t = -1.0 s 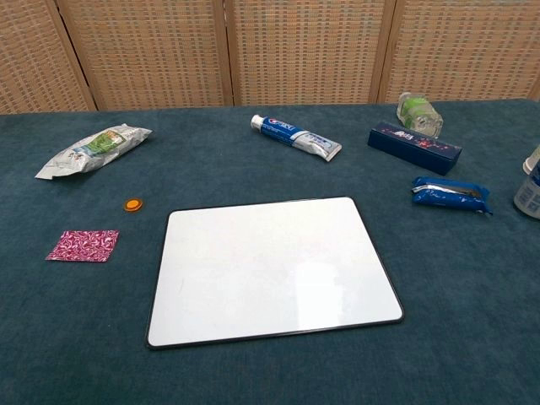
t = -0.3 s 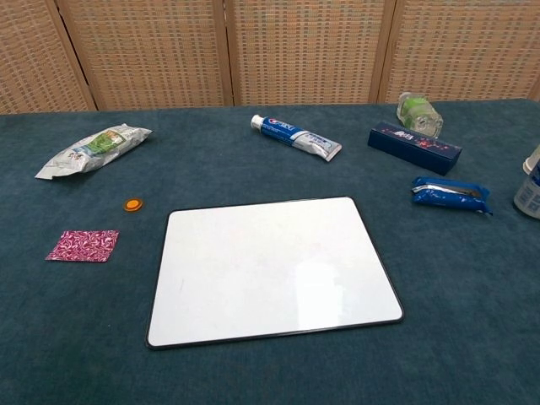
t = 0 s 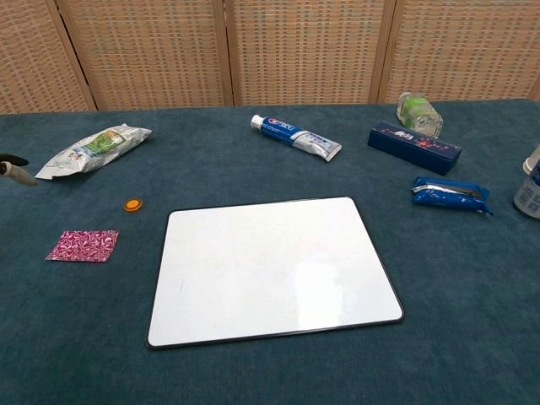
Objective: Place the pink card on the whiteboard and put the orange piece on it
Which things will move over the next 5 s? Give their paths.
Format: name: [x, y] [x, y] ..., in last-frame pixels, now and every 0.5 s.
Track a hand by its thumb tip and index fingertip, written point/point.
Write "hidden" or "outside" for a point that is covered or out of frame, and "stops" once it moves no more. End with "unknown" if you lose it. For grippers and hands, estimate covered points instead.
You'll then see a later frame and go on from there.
pink patterned card: [83, 246] [83, 246] [83, 246] [84, 246] [86, 224] [129, 205] [207, 228] [244, 255] stops
five-fingered robot hand: [0, 240]/[36, 184] [33, 256]/[65, 206] [57, 262]/[86, 223] [65, 261]/[88, 229] [62, 236]/[84, 209] [108, 213]/[122, 194] [184, 230]/[205, 190] [184, 239]/[220, 171] [118, 215]/[151, 159] [107, 215]/[134, 179] [121, 211]/[143, 187]

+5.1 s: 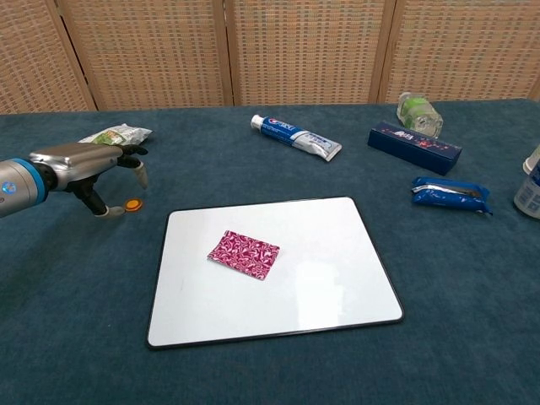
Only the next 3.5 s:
round orange magnet: [132, 204] [132, 205] [131, 202] [155, 193] [201, 210] [240, 241] [243, 247] [243, 247]
five-fingered robot hand: [124, 210]/[145, 187] [127, 214]/[141, 198] [127, 210]/[139, 196] [151, 202]/[163, 187] [196, 221]/[210, 205] [234, 253]/[254, 226] [209, 245]/[250, 174] [126, 177]/[163, 82]

